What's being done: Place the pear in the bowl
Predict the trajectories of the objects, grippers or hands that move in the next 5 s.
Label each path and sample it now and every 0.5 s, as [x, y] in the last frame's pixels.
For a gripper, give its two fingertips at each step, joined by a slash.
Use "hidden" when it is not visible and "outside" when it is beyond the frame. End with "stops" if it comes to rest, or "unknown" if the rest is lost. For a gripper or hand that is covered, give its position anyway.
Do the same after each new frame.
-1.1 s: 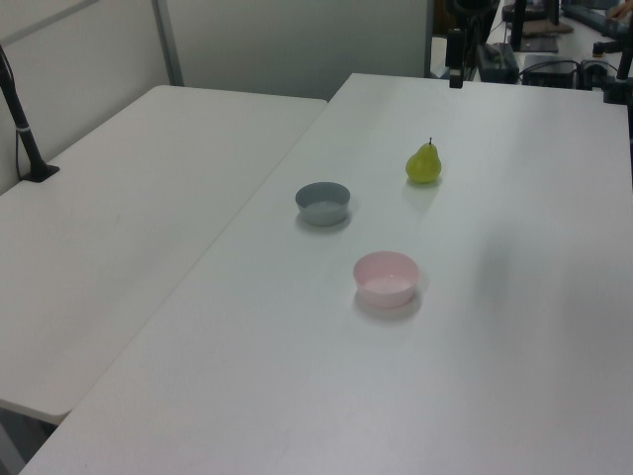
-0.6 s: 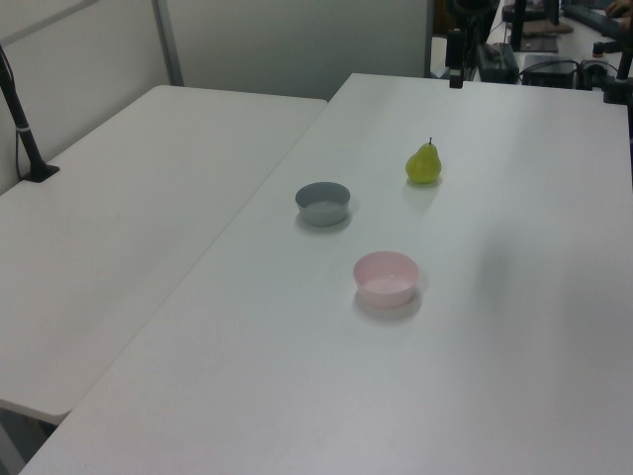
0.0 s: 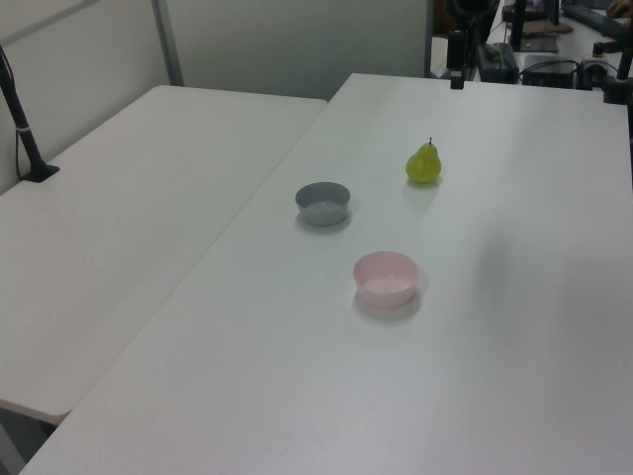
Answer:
green pear: [423, 164] [423, 164] [423, 164] [423, 164] [423, 164] [424, 164] [425, 163] [427, 153] [435, 117] [420, 122] [399, 143]
gripper: [468, 69]/[457, 89] [464, 67]/[454, 86] [436, 86]/[427, 106] [429, 132]/[422, 154] [438, 146]/[424, 167] [435, 153]/[418, 173] [433, 157]/[420, 173] [434, 149]/[421, 166] [442, 114]/[428, 131] [442, 90]/[428, 106] [405, 130]/[395, 148]

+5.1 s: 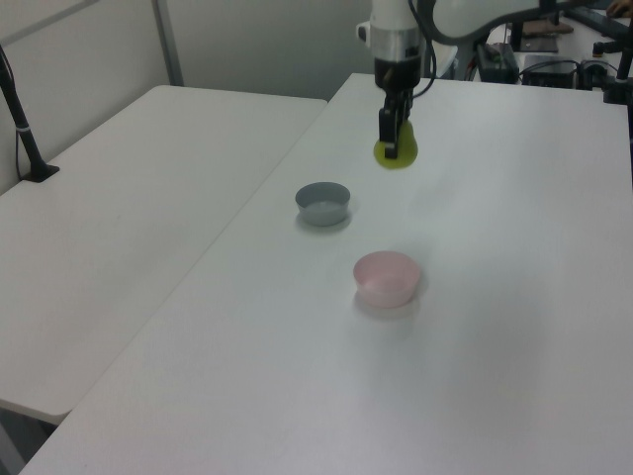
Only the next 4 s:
green pear: [396, 145] [391, 195] [387, 234] [382, 254] [382, 266] [383, 271] stops
gripper: [401, 138]/[392, 157] [395, 197]/[388, 221] [390, 225]/[384, 250] [386, 243]/[381, 269] [384, 253]/[379, 279] [385, 245]/[378, 278] [382, 234]/[375, 266] [414, 145]/[404, 176] [446, 80]/[437, 104]

